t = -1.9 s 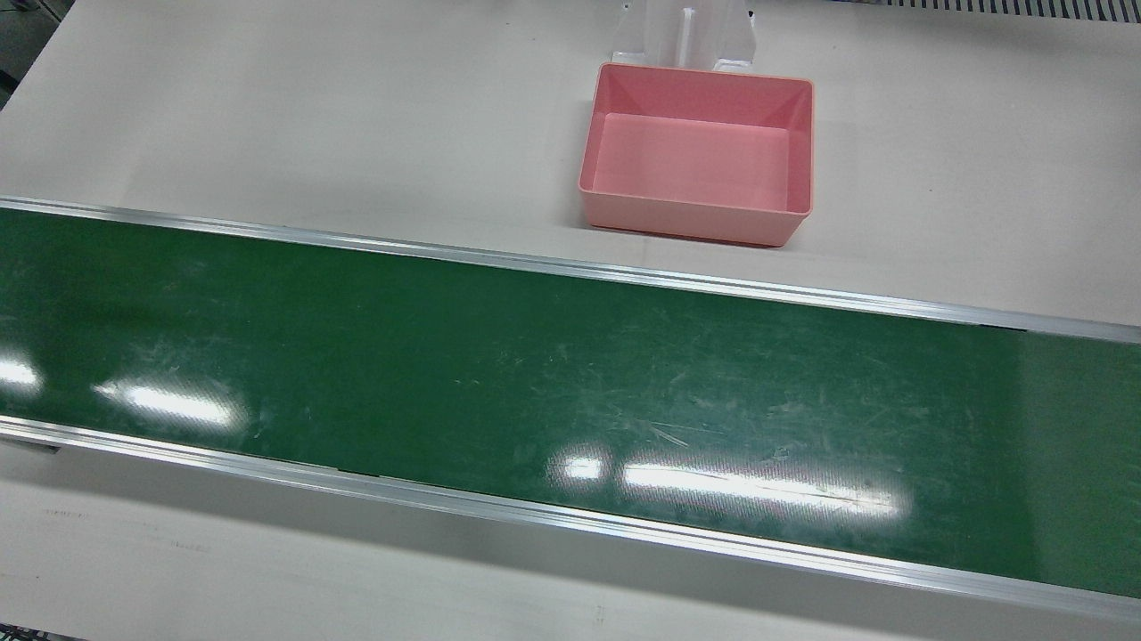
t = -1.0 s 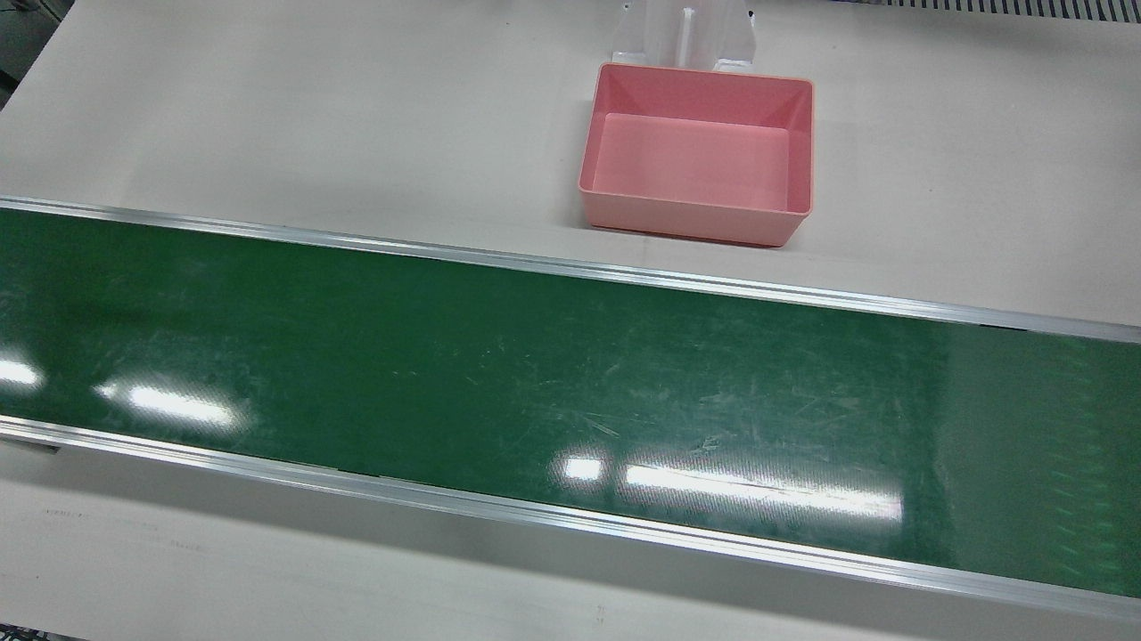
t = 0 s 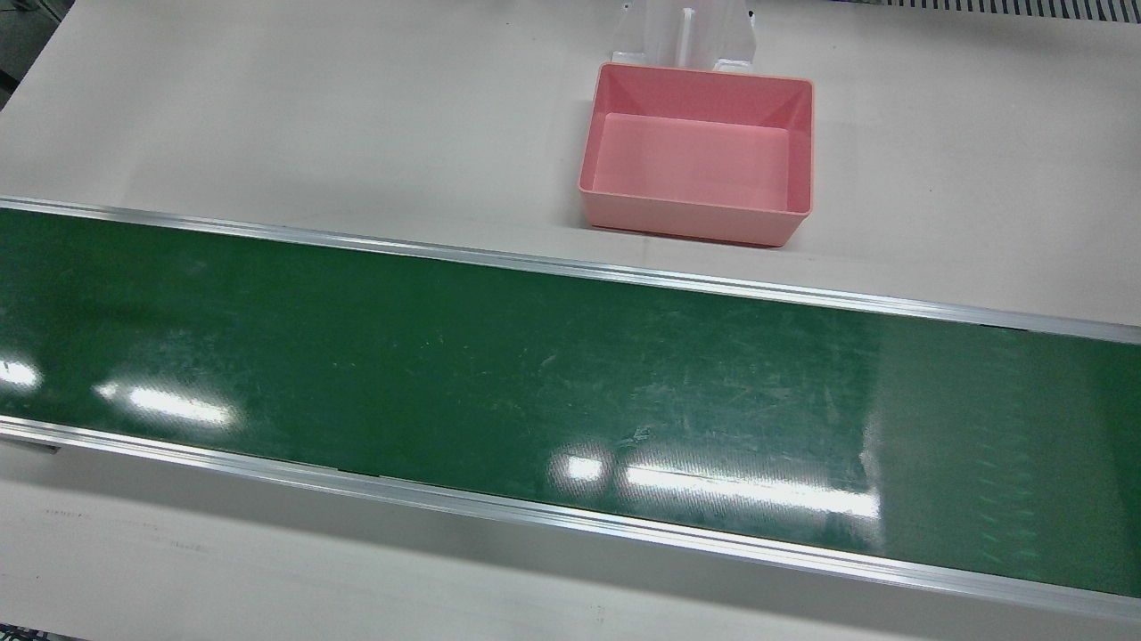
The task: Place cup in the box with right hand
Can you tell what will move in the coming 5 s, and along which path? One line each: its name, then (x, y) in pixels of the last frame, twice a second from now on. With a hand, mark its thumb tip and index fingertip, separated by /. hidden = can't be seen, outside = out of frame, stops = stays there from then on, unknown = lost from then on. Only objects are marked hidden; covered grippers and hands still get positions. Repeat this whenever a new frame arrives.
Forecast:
light blue plastic cup: hidden hidden hidden hidden hidden hidden hidden hidden (1130, 499) (1112, 490) (1084, 482)

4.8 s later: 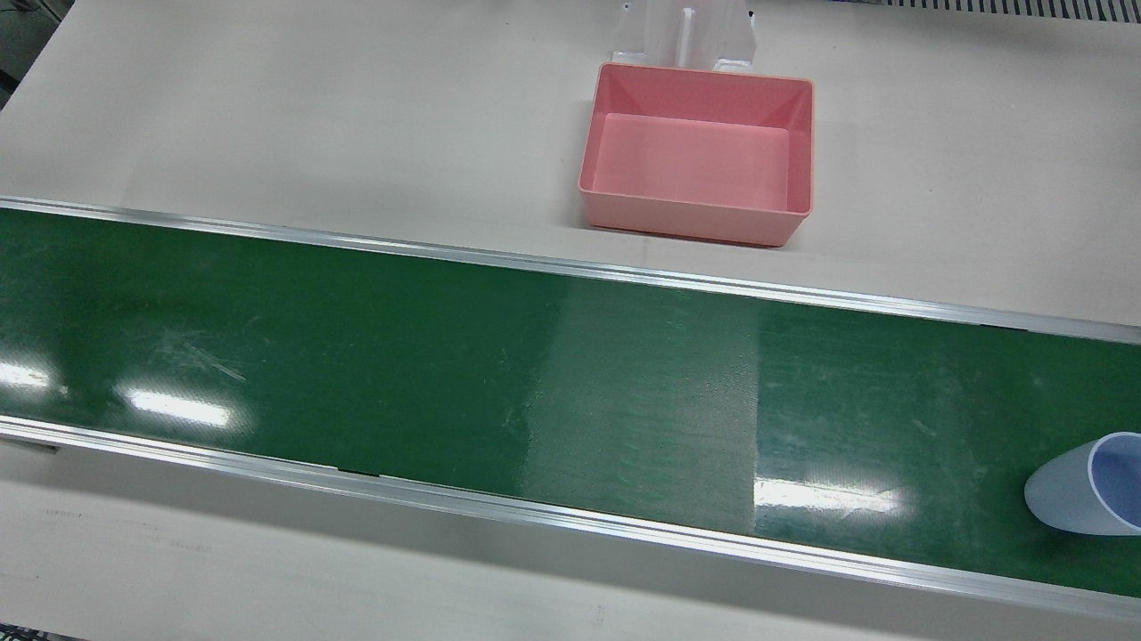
light blue plastic cup: (1100, 484) (1063, 479) (1026, 473) (983, 466) (940, 460) (897, 454) (854, 448) (812, 441) (770, 434) (727, 427) (683, 420)

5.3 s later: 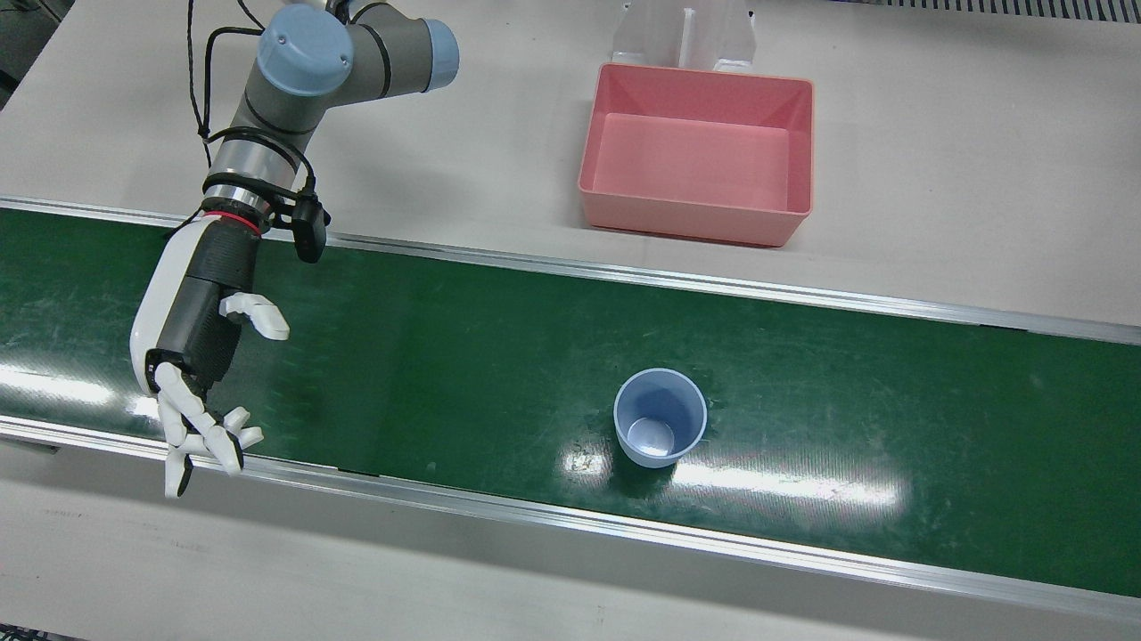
light blue plastic cup: (660, 417) (617, 410) (574, 404) (532, 398) (493, 394) (457, 389) (420, 384) (398, 380) (379, 376) (361, 372) (395, 284)
five-fingered robot hand: (283, 335)/(237, 468) (329, 317)/(274, 464) (374, 300)/(310, 460) (415, 285)/(345, 455) (430, 287)/(364, 453) (431, 294)/(369, 455) (431, 303)/(373, 457) (428, 314)/(374, 452) (424, 326)/(373, 444) (420, 338)/(373, 437) (456, 256)/(420, 346)

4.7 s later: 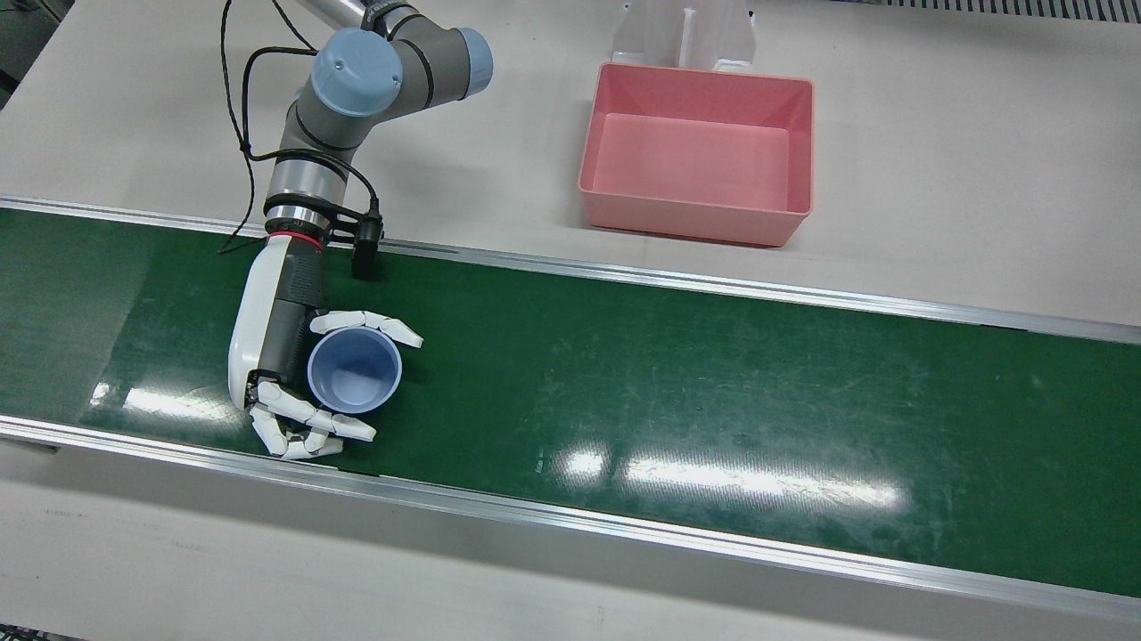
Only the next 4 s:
light blue plastic cup: (355, 370) (416, 239) (483, 117) (603, 85) (696, 90) (742, 136) (752, 137) (763, 138) (772, 139)
five-fingered robot hand: (419, 342)/(373, 434) (476, 211)/(444, 300) (535, 89)/(520, 173) (625, 62)/(645, 130) (682, 48)/(720, 115) (650, 56)/(677, 143) (460, 85)/(462, 185) (270, 114)/(248, 228) (98, 141)/(54, 267)

